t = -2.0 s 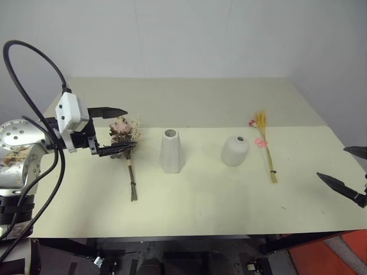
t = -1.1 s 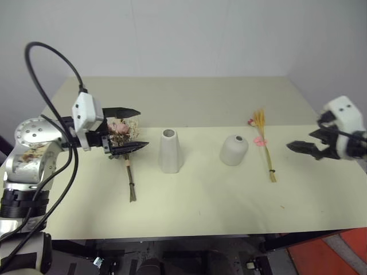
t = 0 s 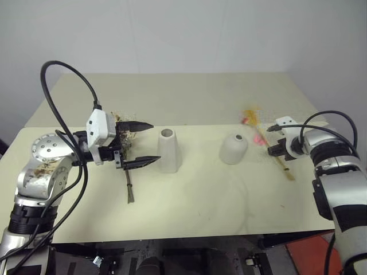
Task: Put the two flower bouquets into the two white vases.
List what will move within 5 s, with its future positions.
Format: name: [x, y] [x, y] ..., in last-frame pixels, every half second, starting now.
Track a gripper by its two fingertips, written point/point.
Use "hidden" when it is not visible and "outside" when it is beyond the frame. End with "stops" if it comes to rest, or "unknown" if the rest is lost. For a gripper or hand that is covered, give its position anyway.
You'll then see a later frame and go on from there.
yellow wheat bouquet with red flowers: [263, 139] [287, 49] [302, 38] [281, 53] [273, 57] [269, 59] [266, 61] [264, 66] [259, 68] [257, 68] [254, 69]
right gripper: [268, 152]/[267, 130] [284, 84]/[289, 85] [277, 68]/[284, 71] [257, 86]/[263, 89] [251, 93]/[257, 95] [248, 98]/[254, 100] [245, 103]/[251, 104] [243, 108]/[249, 110] [240, 109]/[247, 111] stops

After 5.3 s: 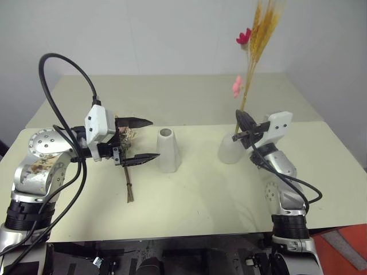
yellow wheat bouquet with red flowers: [252, 69] [254, 77] [258, 87] [260, 92] [263, 95] [267, 96] [267, 96] [267, 96] [270, 98] [269, 97] [267, 96]
dried pink rose bouquet: [124, 150] [124, 150] [124, 150] [124, 150] [127, 149] [130, 148] [131, 146] [128, 129] [121, 36] [136, 43] [151, 50]
tall faceted white vase: [169, 151] [169, 151] [169, 151] [169, 151] [172, 151] [174, 151] stops
left gripper: [153, 123]/[160, 154] [153, 123]/[160, 154] [153, 123]/[160, 154] [138, 123]/[152, 148] [123, 137]/[143, 150] [120, 157]/[142, 160] [125, 157]/[137, 159] [126, 143]/[131, 144] [130, 50]/[134, 48] [143, 60]/[148, 58] [157, 70]/[162, 68]
right gripper: [237, 110]/[243, 111] [235, 112]/[246, 113] [234, 115]/[249, 114] [241, 132]/[261, 124] [251, 149]/[272, 134] [256, 156]/[275, 135] [258, 156]/[278, 136] [260, 155]/[281, 135] [263, 148]/[287, 127] [264, 151]/[290, 132] [266, 155]/[292, 137]

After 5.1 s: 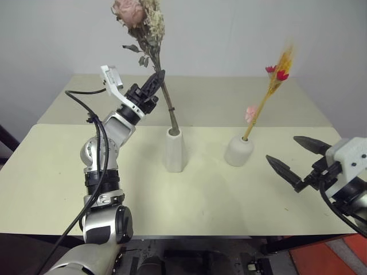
dried pink rose bouquet: [154, 52] [158, 57] [165, 61] [159, 66] [154, 70] [153, 90] [110, 97] [120, 96] [174, 94] [180, 93] [181, 93]
tall faceted white vase: [174, 151] [174, 151] [174, 151] [174, 151] [174, 151] [173, 151] [159, 153] [160, 151] [169, 149] stops
left gripper: [159, 72]/[165, 70] [163, 80]/[168, 78] [168, 89]/[177, 88] [166, 94]/[181, 98] [164, 99]/[186, 107] [155, 103]/[175, 118] [121, 103]/[141, 122] [130, 99]/[149, 114] [161, 101]/[174, 117] [145, 101]/[155, 120] [111, 115]/[118, 142]
right gripper: [266, 155]/[293, 137] [266, 154]/[294, 137] [267, 155]/[293, 136] [265, 158]/[290, 138] [264, 160]/[288, 139] [264, 162]/[288, 142] [267, 160]/[291, 142] [269, 160]/[292, 143] [271, 165]/[296, 149] [272, 166]/[298, 150] [282, 171]/[306, 153]

